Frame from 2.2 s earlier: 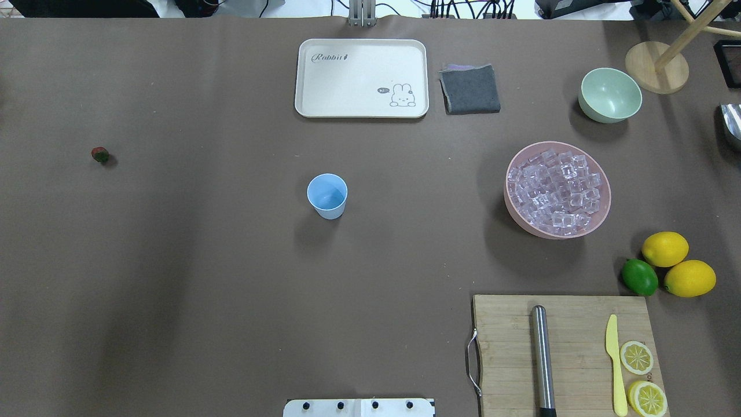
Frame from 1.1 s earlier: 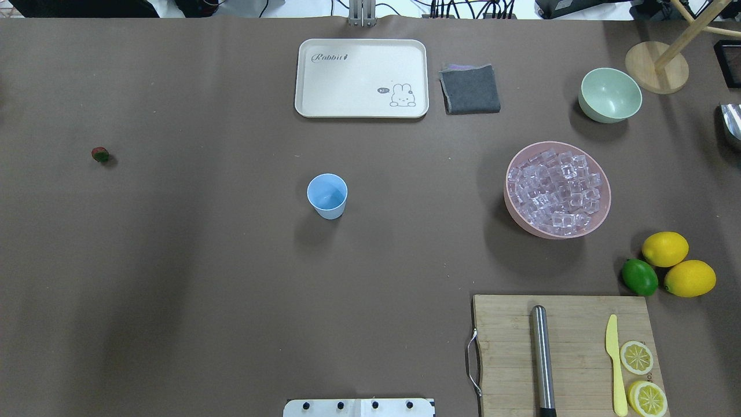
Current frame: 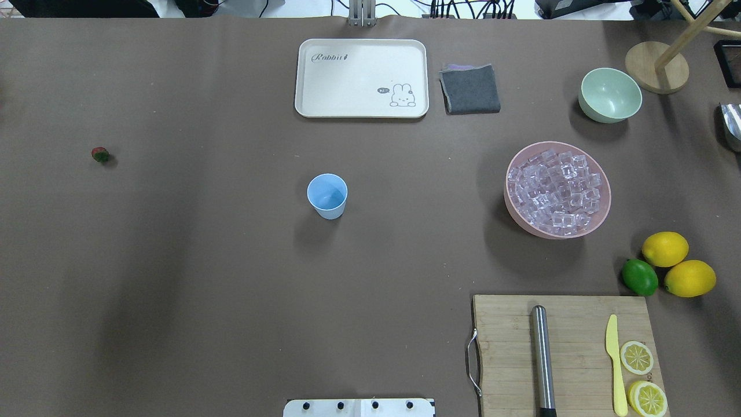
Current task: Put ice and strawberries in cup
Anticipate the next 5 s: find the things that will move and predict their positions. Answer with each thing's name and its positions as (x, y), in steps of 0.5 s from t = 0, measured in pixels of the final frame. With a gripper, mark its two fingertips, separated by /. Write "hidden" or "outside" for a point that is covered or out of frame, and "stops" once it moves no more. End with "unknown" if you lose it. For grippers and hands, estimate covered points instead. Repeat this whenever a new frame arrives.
robot's right gripper: outside (712, 152)/outside (598, 184)/(645, 182) (541, 203)/(585, 200) (533, 207)/(568, 204) (528, 205)/(558, 202) (532, 206)/(554, 202) (536, 204)/(548, 202) (537, 188)/(548, 187) (498, 166)/(509, 168) (411, 166)/(421, 171)

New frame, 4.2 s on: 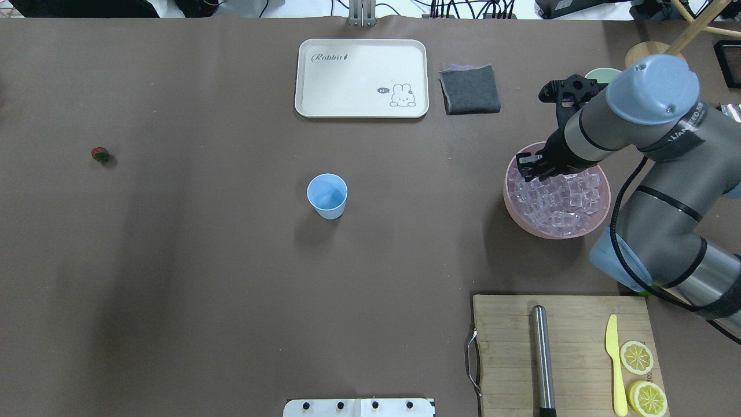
clear ice cube: (533, 178) hidden hidden hidden hidden (330, 205) stops
robot's right gripper: (526, 177)/(537, 176) (458, 164)/(468, 167) (372, 167)/(382, 173) (342, 178)/(351, 184) (333, 184)/(344, 191) (329, 166)/(368, 188) (402, 161)/(448, 174) (488, 171)/(536, 170) (538, 187)/(585, 178) (554, 202)/(597, 193) (547, 226)/(583, 216)

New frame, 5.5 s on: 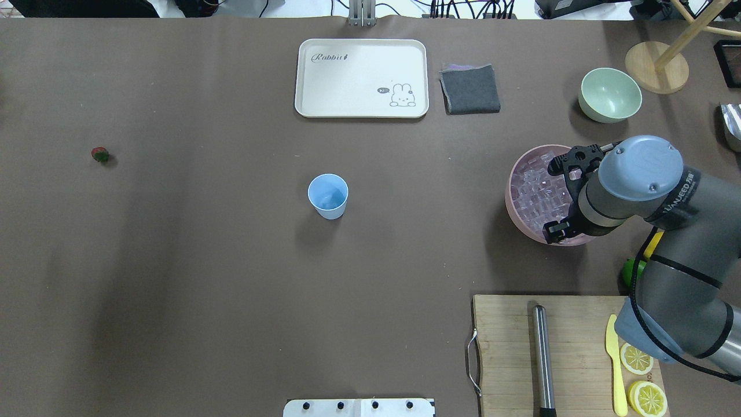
clear ice cube: hidden hidden hidden hidden (548, 217) (548, 218) (549, 219) (551, 210) (498, 200) (437, 191) (401, 185)
robot's right gripper: (556, 238)/(588, 228) (564, 236)/(576, 232) (570, 228)/(570, 228) (561, 215)/(565, 214) (547, 213)/(568, 207) (551, 215)/(573, 209) (554, 216)/(570, 211) (555, 207)/(567, 204) (531, 190)/(543, 189) (453, 176)/(465, 179) (366, 176)/(377, 181)

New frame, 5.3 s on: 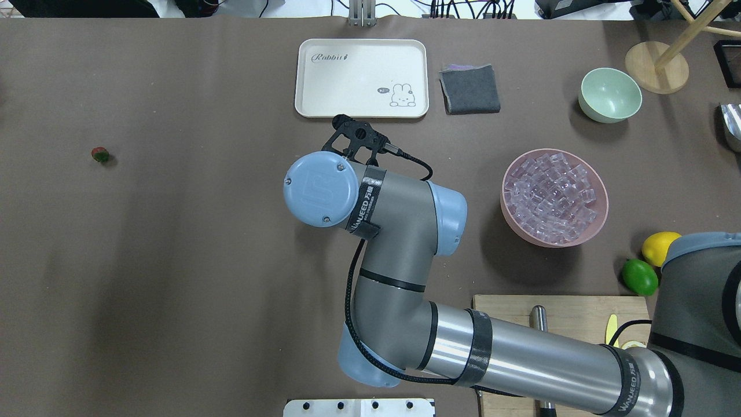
clear ice cube: (524, 192) (524, 192) (524, 192) (524, 192) (524, 192) (524, 192) (524, 192) (524, 193) (524, 194) (523, 195) (502, 192)
robot's right gripper: (338, 183)/(349, 188) (331, 179)/(348, 188) (344, 169)/(387, 186) (423, 166)/(471, 171) (493, 165)/(541, 155) (514, 180)/(552, 155) (517, 195)/(546, 165) (506, 196)/(533, 171) (505, 195)/(529, 173) (515, 193)/(525, 183) (522, 187)/(530, 180)

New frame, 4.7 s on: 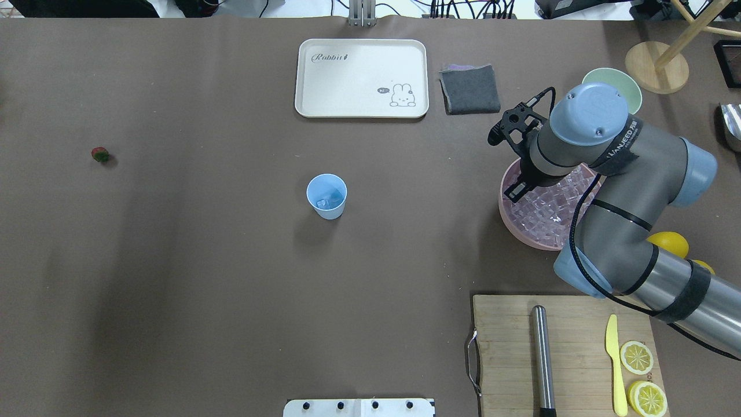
clear ice cube: (523, 196) (491, 190) (459, 184) (401, 191) hidden hidden hidden (328, 196) stops
robot's left gripper: outside outside outside outside outside outside outside outside outside outside/(4, 147) (34, 129)/(74, 135)
robot's right gripper: (518, 191)/(526, 184) (524, 185)/(532, 178) (481, 177)/(491, 174) (392, 186)/(404, 186) (323, 199)/(335, 201) (315, 183)/(326, 184) (311, 174)/(323, 176) (301, 170)/(342, 176) (394, 162)/(442, 161) (538, 142)/(584, 128) (702, 129)/outside

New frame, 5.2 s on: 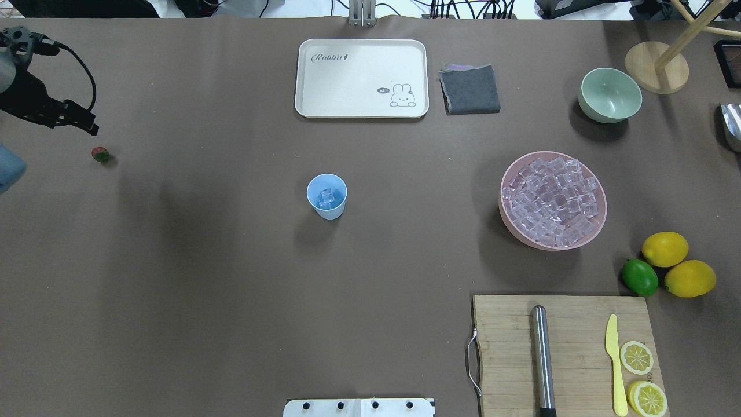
red strawberry: (101, 154) (101, 154) (101, 154) (101, 154) (102, 155) (105, 153) (139, 148) (204, 149) (284, 162) (317, 186) (332, 205)
robot's left gripper: (56, 124)/(96, 132) (76, 129)/(114, 139) (76, 142)/(113, 153) (80, 145)/(114, 155) (87, 148)/(115, 157) (99, 150)/(112, 154) (122, 141)/(135, 142) (198, 148)/(211, 144) (281, 163)/(295, 157) (314, 178)/(327, 172) (304, 186)/(338, 172)

